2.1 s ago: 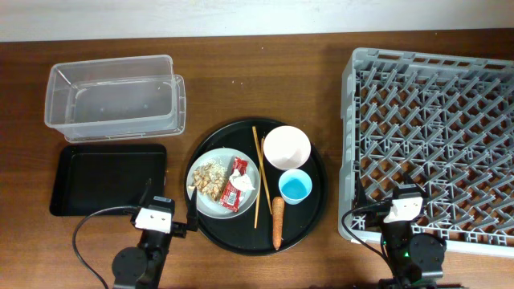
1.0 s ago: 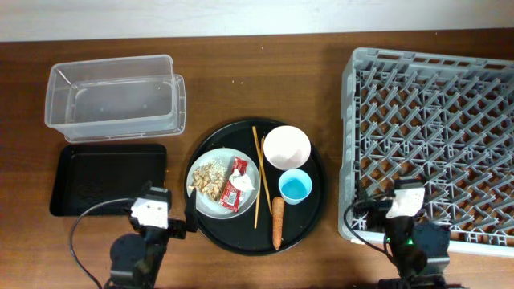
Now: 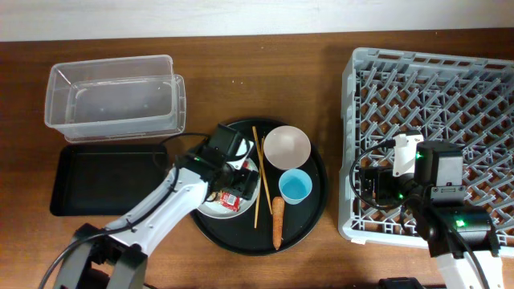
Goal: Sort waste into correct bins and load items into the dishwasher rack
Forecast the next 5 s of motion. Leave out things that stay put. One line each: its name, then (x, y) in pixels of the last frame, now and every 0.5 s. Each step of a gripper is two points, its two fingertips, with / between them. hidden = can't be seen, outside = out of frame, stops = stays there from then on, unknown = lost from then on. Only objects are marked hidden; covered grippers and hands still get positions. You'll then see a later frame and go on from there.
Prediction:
red wrapper: (234, 184) (236, 184) hidden hidden (149, 100) (149, 100) (149, 100) hidden hidden hidden hidden
blue cup: (295, 186) (295, 186) (295, 186) (295, 186) (295, 186) (282, 151) (284, 136) (303, 136) (321, 135) (395, 160) (469, 185)
robot's left gripper: (223, 172)/(254, 184) (237, 178)/(243, 180) (128, 83)/(128, 83) (140, 114)/(163, 111) (269, 170)/(289, 182) (276, 150)/(276, 150) (275, 134)/(275, 134) (281, 136)/(281, 136) (186, 133)/(204, 130) (161, 139)/(181, 136) (161, 139)/(181, 136)
robot's right gripper: (361, 172)/(404, 169) (361, 172)/(404, 168) (361, 172)/(404, 168) (361, 171)/(404, 167) (411, 182)/(454, 202) (402, 172)/(444, 189) (303, 166)/(306, 142) (290, 158)/(291, 136) (315, 149)/(330, 144) (481, 182)/(497, 199) (499, 180)/(512, 199)

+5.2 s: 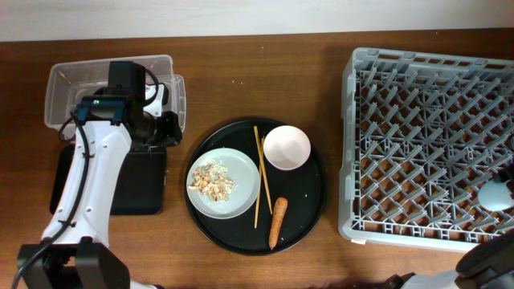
blue cup: (498, 195) hidden hidden (482, 204) hidden hidden hidden (482, 204) stops
pink bowl: (287, 148) (287, 148) (287, 148) (287, 148) hidden hidden hidden (447, 120) stops
robot's left gripper: (161, 139)/(181, 136) (161, 140)/(181, 137) (158, 144)/(183, 141) (158, 144)/(183, 141) (158, 144)/(183, 140) (158, 142)/(183, 138) (158, 142)/(183, 138) (156, 142)/(185, 138) (205, 158)/(234, 163) (261, 201)/(288, 215) (269, 218)/(289, 231)
robot's right gripper: (500, 182)/outside (481, 182)/(503, 210) (306, 127)/(329, 124) (302, 149)/(308, 148) (380, 92)/(381, 92) outside (476, 132)/(476, 132) (386, 115)/(398, 118) (316, 159)/(332, 159) (401, 147)/(419, 155) (403, 148)/(420, 157)

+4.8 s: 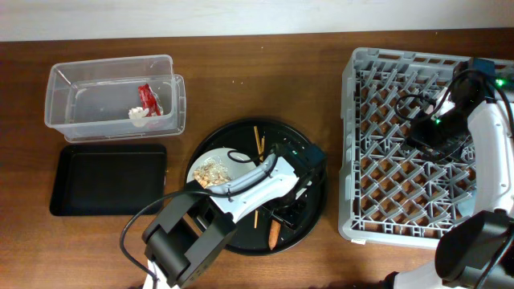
carrot: (277, 222) (277, 222) (203, 209) (128, 196) (96, 191) stops
light grey plate: (223, 183) (223, 183) (224, 183) (224, 182) (224, 182) (224, 182) (224, 182) (222, 177) (209, 165) (164, 153) (134, 157)
rice and food scraps: (211, 179) (211, 179) (211, 179) (211, 179) (211, 179) (211, 179) (212, 178) (210, 174) (195, 163) (152, 160) (125, 180)
robot's left gripper: (267, 215)/(291, 230) (272, 227)/(281, 233) (237, 164)/(243, 166) (92, 171)/(97, 167) (87, 195)/(104, 177) (210, 173)/(233, 177) (230, 205)/(249, 217) (251, 197)/(255, 200) (249, 182)/(249, 182) (183, 160)/(183, 160) (146, 148)/(146, 148)
robot's right gripper: (403, 148)/(420, 157) (403, 148)/(420, 157) (403, 148)/(420, 157) (403, 147)/(421, 155) (403, 148)/(421, 156) (368, 143)/(382, 146) (369, 144)/(384, 147) (369, 145)/(384, 148) (371, 146)/(385, 148) (371, 147)/(386, 150) (373, 149)/(388, 152)

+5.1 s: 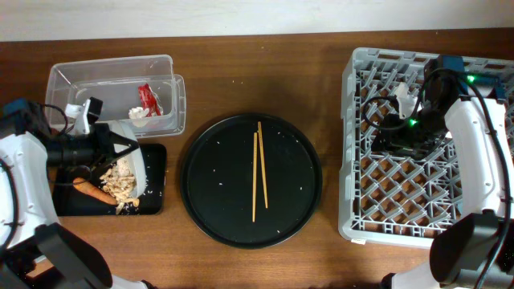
light grey plate: (128, 158) (122, 153) (146, 149) (183, 156) (217, 168) (237, 175) (273, 140) (351, 92) (414, 102) stops
robot's left gripper: (139, 145)/(139, 145) (123, 139)/(123, 139) (122, 141)/(122, 141) (259, 175)/(259, 175) (189, 151)/(209, 151) (124, 160)/(153, 150) stops
robot's right gripper: (373, 149)/(388, 152) (373, 152)/(388, 155) (373, 153)/(389, 155) (373, 153)/(389, 156) (348, 153)/(364, 153) (268, 169)/(288, 166) (271, 171)/(271, 171) (467, 80)/(467, 80) (410, 109)/(422, 107) (263, 154)/(284, 150) (264, 168)/(279, 166)

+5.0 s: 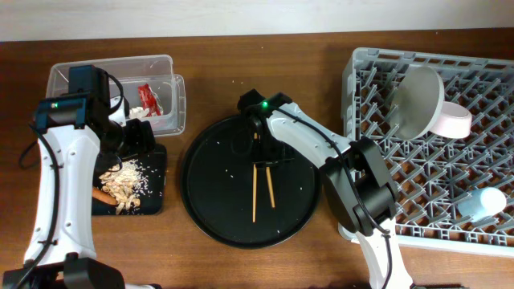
wooden chopstick: (267, 164) (326, 149) (357, 157) (361, 166) stops
wooden chopstick: (255, 177) (255, 177) (255, 177) (255, 177) (264, 182) (294, 182) (350, 171) (360, 169) stops
robot's left gripper: (122, 160)/(155, 149) (122, 161)/(155, 149) (122, 162)/(155, 150) (122, 162)/(155, 150) (122, 162)/(155, 150) (122, 162)/(155, 150) (122, 162)/(155, 150) (135, 159)/(174, 154) (123, 202)/(170, 200) stops
robot's right gripper: (264, 168)/(279, 166) (286, 155)/(287, 155) (362, 159)/(362, 159) (281, 138)/(299, 136) (259, 172)/(269, 172) (325, 147)/(325, 147) (362, 158)/(362, 158) (354, 131)/(383, 130) (377, 187)/(424, 188) (371, 174)/(419, 170) (358, 176)/(401, 173)

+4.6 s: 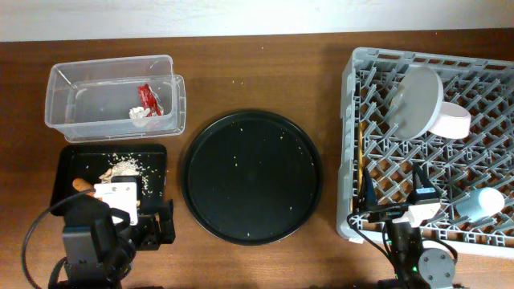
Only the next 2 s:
robot's left gripper: (124, 204)/(171, 202) (124, 204)/(171, 203) (131, 191)/(176, 191) (136, 182)/(180, 184) (136, 182)/(180, 184)
robot's right gripper: (366, 169)/(412, 165) (358, 176)/(401, 173) stops

